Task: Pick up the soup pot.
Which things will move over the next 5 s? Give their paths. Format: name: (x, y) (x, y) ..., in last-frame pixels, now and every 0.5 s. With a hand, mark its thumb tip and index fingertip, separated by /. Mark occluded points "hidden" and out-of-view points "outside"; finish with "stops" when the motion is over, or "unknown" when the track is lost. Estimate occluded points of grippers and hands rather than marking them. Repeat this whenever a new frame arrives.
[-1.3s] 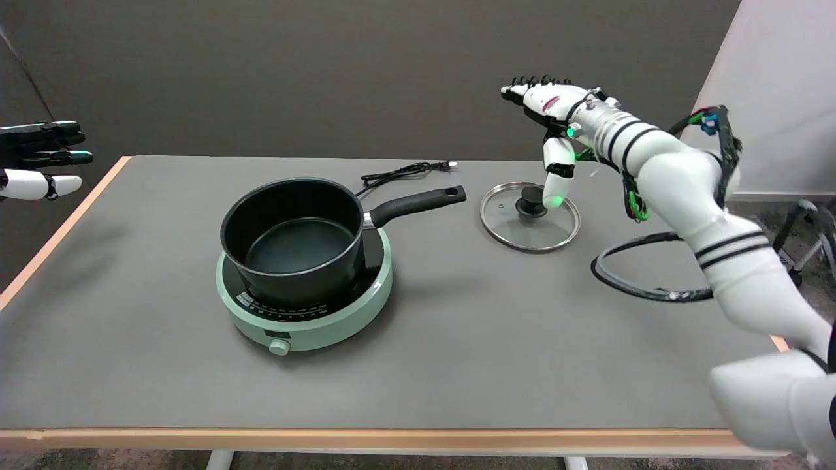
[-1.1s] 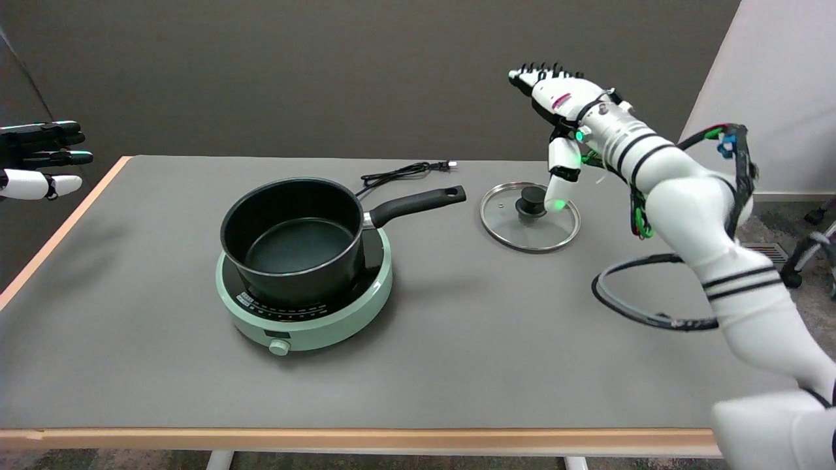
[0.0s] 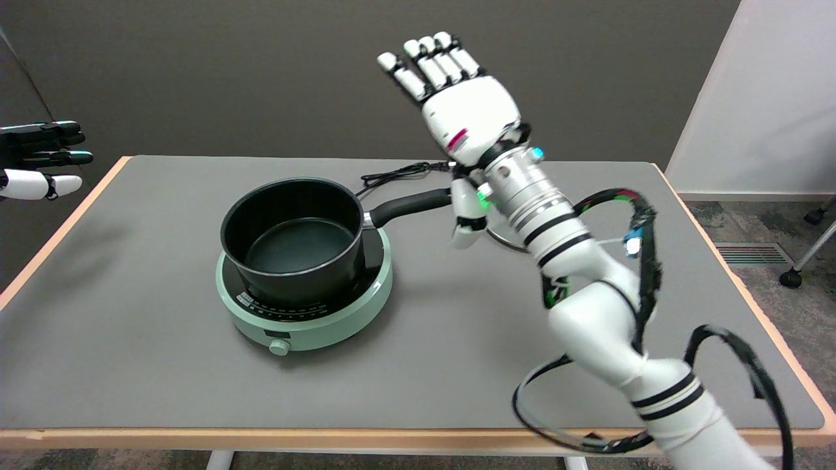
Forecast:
right robot hand: (460, 245)/(383, 57) (417, 264)/(335, 92) (403, 266)/(333, 96) (400, 269)/(355, 96) (398, 277)/(360, 108) (399, 274)/(356, 112) (406, 269)/(357, 115) (414, 271)/(365, 123) (420, 274)/(371, 132) (422, 275)/(374, 140) (422, 274)/(382, 158)

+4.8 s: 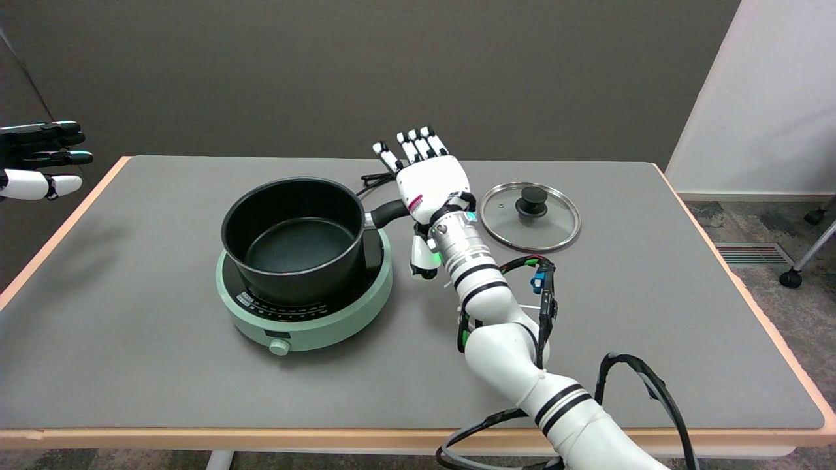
black soup pot: (299, 240) (299, 240) (299, 240) (299, 240) (298, 242) (298, 243) (298, 243) (298, 243) (297, 240) (298, 209) (300, 200)
right robot hand: (422, 275)/(376, 146) (423, 273)/(391, 175) (419, 266)/(401, 195) (418, 259)/(402, 206) (410, 253)/(399, 217) (405, 255)/(396, 224) (405, 258)/(396, 227) (405, 257)/(396, 227) (400, 247)/(393, 228) (396, 231)/(395, 221) (397, 226)/(397, 215)

